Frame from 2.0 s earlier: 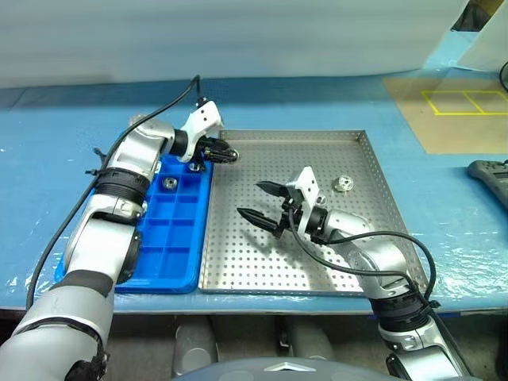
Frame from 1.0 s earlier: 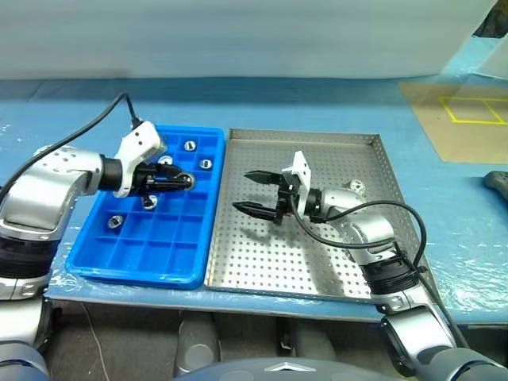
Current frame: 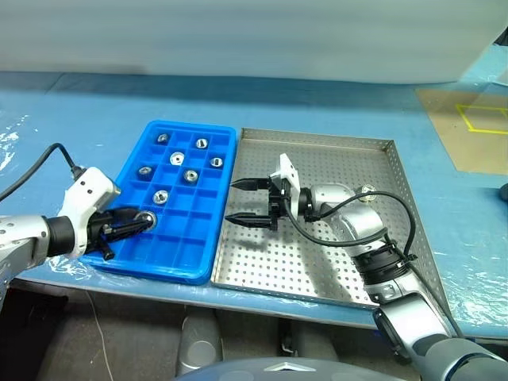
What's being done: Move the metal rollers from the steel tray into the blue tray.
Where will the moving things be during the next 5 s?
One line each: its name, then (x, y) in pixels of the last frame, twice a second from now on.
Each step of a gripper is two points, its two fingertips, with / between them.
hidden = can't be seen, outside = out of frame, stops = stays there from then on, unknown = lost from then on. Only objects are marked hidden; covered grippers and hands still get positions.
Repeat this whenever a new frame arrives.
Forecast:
metal roller: (146, 221) (137, 238) (140, 243) (149, 243) (148, 243) (146, 244) hidden hidden hidden hidden hidden
metal roller: (366, 193) (371, 196) (374, 197) (376, 198) (373, 196) (364, 191) (354, 187) hidden hidden hidden hidden
left gripper: (141, 212)/(152, 223) (133, 230)/(144, 240) (125, 228)/(143, 243) (118, 217)/(148, 238) (157, 195)/(182, 215) (191, 172)/(214, 193) (220, 162)/(241, 184) (236, 165)/(255, 189) (252, 167)/(268, 194) (251, 170)/(266, 198) (255, 180)/(266, 213)
right gripper: (230, 184)/(225, 217) (226, 189)/(224, 223) (225, 189)/(223, 224) (225, 189)/(224, 223) (237, 182)/(230, 215) (259, 174)/(246, 203) (286, 168)/(268, 193) (306, 178)/(287, 200) (326, 187)/(306, 206) (324, 191)/(305, 211) (321, 192)/(306, 209)

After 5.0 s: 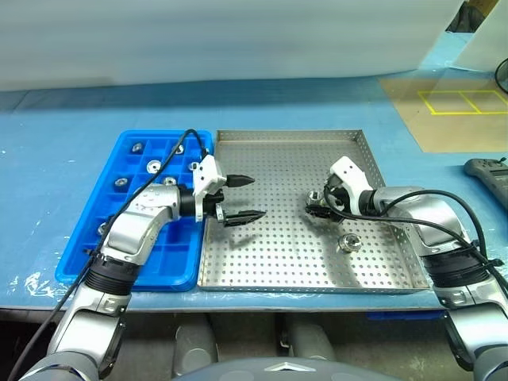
metal roller: hidden hidden hidden hidden (131, 255) (133, 253) hidden (158, 236) (170, 230) stops
metal roller: (315, 198) (314, 198) (314, 196) (291, 186) (262, 173) (229, 168) (202, 179) (184, 201) (185, 207) (197, 207) (205, 209)
metal roller: hidden hidden hidden hidden (349, 187) hidden hidden (386, 202) (402, 211) stops
metal roller: (350, 243) (350, 243) (350, 243) (353, 245) (356, 248) (359, 250) hidden hidden hidden hidden hidden
left gripper: (255, 180)/(266, 213) (254, 185)/(264, 218) (253, 187)/(264, 220) (234, 188)/(247, 220) (213, 187)/(230, 218) (191, 193)/(213, 222) (168, 207)/(196, 235) (146, 228)/(179, 255) (136, 229)/(171, 256) (143, 222)/(177, 249) (154, 216)/(188, 243)
right gripper: (321, 192)/(306, 209) (320, 193)/(305, 209) (317, 191)/(306, 201) (295, 181)/(285, 191) (266, 166)/(256, 179) (233, 160)/(225, 175) (205, 169)/(199, 188) (188, 190)/(184, 210) (189, 196)/(185, 217) (200, 195)/(196, 216) (203, 187)/(198, 214)

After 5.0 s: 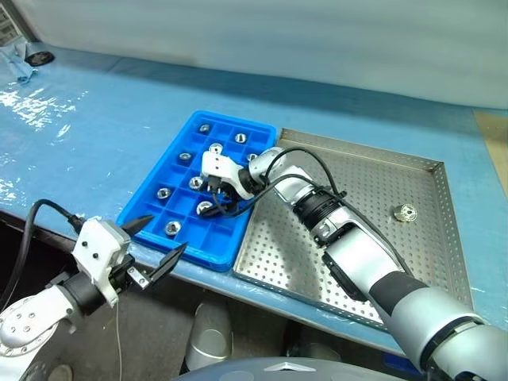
metal roller: (172, 228) (155, 237) (139, 247) hidden hidden hidden hidden hidden hidden (132, 252) hidden
metal roller: (205, 209) hidden hidden hidden hidden hidden hidden hidden hidden hidden (179, 217)
metal roller: (405, 213) (381, 200) (358, 188) (348, 183) (345, 182) (343, 181) (343, 181) (336, 173) (290, 169) (241, 167) (206, 178)
left gripper: (154, 216)/(188, 243) (185, 201)/(211, 230) (215, 187)/(234, 217) (237, 183)/(252, 213) (246, 181)/(259, 214) (247, 181)/(260, 214) (247, 181)/(260, 214) (248, 180)/(260, 213) (232, 182)/(248, 214) (212, 185)/(231, 216) (188, 200)/(212, 231)
right gripper: (203, 187)/(198, 214) (254, 170)/(243, 192) (305, 152)/(288, 169) (350, 152)/(329, 166) (359, 169)/(338, 178) (356, 172)/(335, 181) (348, 175)/(337, 183) (340, 168)/(328, 176) (292, 164)/(283, 174) (240, 161)/(235, 173) (207, 171)/(202, 187)

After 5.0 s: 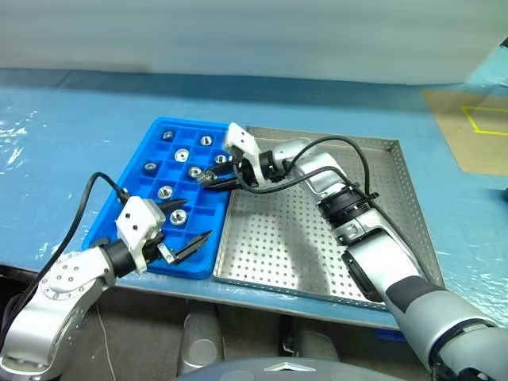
metal roller: hidden (157, 235) (160, 233) hidden hidden hidden hidden hidden hidden (131, 256) (145, 246)
metal roller: (179, 217) (190, 213) (192, 212) hidden hidden hidden hidden hidden hidden hidden hidden
metal roller: (206, 178) (212, 190) (221, 192) (208, 197) hidden hidden hidden hidden hidden (192, 204) (206, 199)
metal roller: hidden hidden hidden (372, 256) (354, 243) (347, 240) (348, 240) (347, 240) (323, 222) (283, 192) (250, 197)
left gripper: (188, 200)/(212, 231) (179, 205)/(206, 234) (184, 197)/(211, 227) (223, 187)/(242, 220) (250, 188)/(262, 222) (259, 192)/(270, 226) (260, 192)/(270, 226) (259, 192)/(269, 226) (245, 192)/(258, 225) (223, 191)/(240, 224) (199, 205)/(222, 236)
right gripper: (207, 171)/(202, 187) (214, 181)/(207, 198) (221, 172)/(214, 199) (277, 167)/(265, 190) (338, 189)/(321, 213) (369, 222)/(348, 241) (360, 226)/(339, 244) (353, 232)/(337, 244) (326, 215)/(315, 226) (285, 185)/(275, 198) (249, 189)/(244, 205)

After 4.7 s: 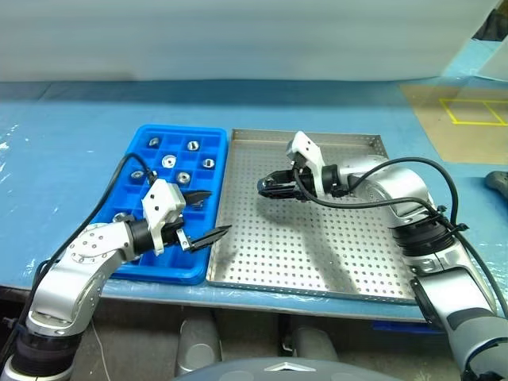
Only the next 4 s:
metal roller: (135, 253) (152, 242) (171, 229) (185, 223) (192, 221) (181, 224) hidden hidden hidden
metal roller: hidden hidden (204, 210) (218, 206) (224, 204) (214, 206) (198, 210) hidden hidden
metal roller: (196, 202) (213, 196) hidden hidden hidden hidden (226, 192) hidden hidden
metal roller: (266, 185) (239, 205) (217, 222) (223, 226) (231, 229) (222, 235) (209, 242) (190, 251) (175, 258)
left gripper: (213, 193)/(232, 225) (190, 212)/(215, 244) (173, 228)/(202, 259) (170, 223)/(201, 254) (171, 217)/(203, 248) (187, 201)/(215, 232) (204, 180)/(228, 210) (216, 174)/(238, 201) (225, 171)/(245, 195)
right gripper: (267, 178)/(259, 192) (238, 196)/(234, 214) (214, 212)/(213, 233) (220, 216)/(221, 237) (230, 213)/(232, 234) (240, 189)/(236, 212) (259, 164)/(250, 188) (283, 173)/(267, 194) (302, 186)/(281, 205)

